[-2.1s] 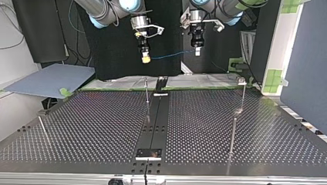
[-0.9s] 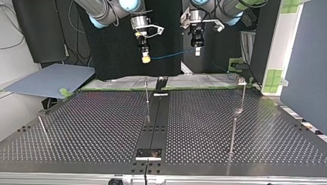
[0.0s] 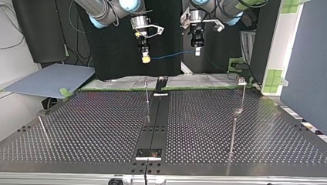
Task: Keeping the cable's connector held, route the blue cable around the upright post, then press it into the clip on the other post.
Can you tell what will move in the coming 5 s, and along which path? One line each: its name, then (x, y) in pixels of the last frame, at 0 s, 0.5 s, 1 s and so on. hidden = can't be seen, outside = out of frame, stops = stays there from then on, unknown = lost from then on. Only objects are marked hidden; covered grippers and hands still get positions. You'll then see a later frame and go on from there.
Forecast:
blue cable: (183, 53) (183, 53) (183, 53) (183, 53) (183, 52) (183, 51) (183, 47) (184, 49) (185, 51) (188, 58) (191, 70)
robot's left gripper: (197, 54) (197, 54) (197, 54) (197, 54) (197, 54) (196, 52) (195, 48) (196, 50) (196, 52) (202, 59) (208, 73)
robot's right gripper: (146, 59) (146, 59) (146, 59) (146, 59) (146, 59) (147, 58) (147, 52) (148, 53) (152, 58) (152, 71) (154, 80)

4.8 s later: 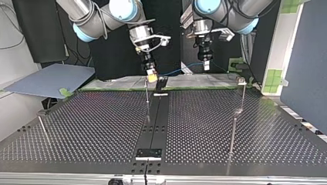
blue cable: (189, 65) (195, 78) (202, 87) (208, 97) (211, 106) (211, 121) (213, 128) (215, 130) (213, 127) (211, 125) (210, 121)
robot's left gripper: (206, 67) (215, 82) (234, 100) (249, 113) (253, 120) (260, 133) (259, 137) (254, 137) (246, 134) (241, 130) (240, 129)
robot's right gripper: (153, 77) (157, 83) (161, 90) (165, 96) (168, 108) (167, 122) (171, 132) (178, 133) (180, 121) (180, 111) (176, 104)

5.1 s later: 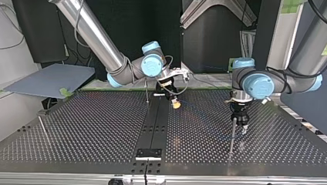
blue cable: (210, 120) (209, 117) (208, 114) (207, 111) (203, 108) (199, 105) (198, 104) (197, 103) (199, 103) stops
robot's left gripper: (239, 128) (235, 128) (235, 128) (236, 128) (237, 128) (237, 128) (238, 128) (239, 128) (241, 128) (244, 127) (246, 127)
robot's right gripper: (176, 102) (171, 94) (166, 78) (163, 72) (159, 64) (150, 56) (145, 58) (139, 61) (136, 60) (132, 59) (131, 58)

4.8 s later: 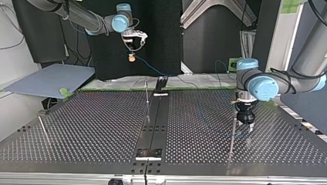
robot's left gripper: (245, 127) (247, 126) (246, 123) (246, 122) (246, 125) (247, 121) (247, 115) (245, 110) (241, 112) (242, 111) (247, 110)
robot's right gripper: (132, 57) (128, 64) (124, 67) (124, 63) stops

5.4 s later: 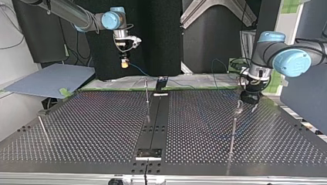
robot's left gripper: (246, 108) (246, 103) (247, 100) (251, 100) (259, 106) (265, 113) (257, 117) (254, 129) (247, 128) (240, 124) (236, 117)

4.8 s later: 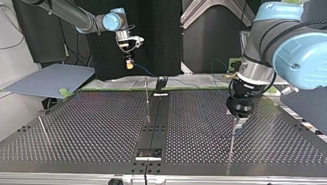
robot's left gripper: (234, 119) (237, 116) (242, 110) (248, 108) (250, 107) (251, 106) (246, 109) (231, 113) (210, 112) (193, 106) (192, 107)

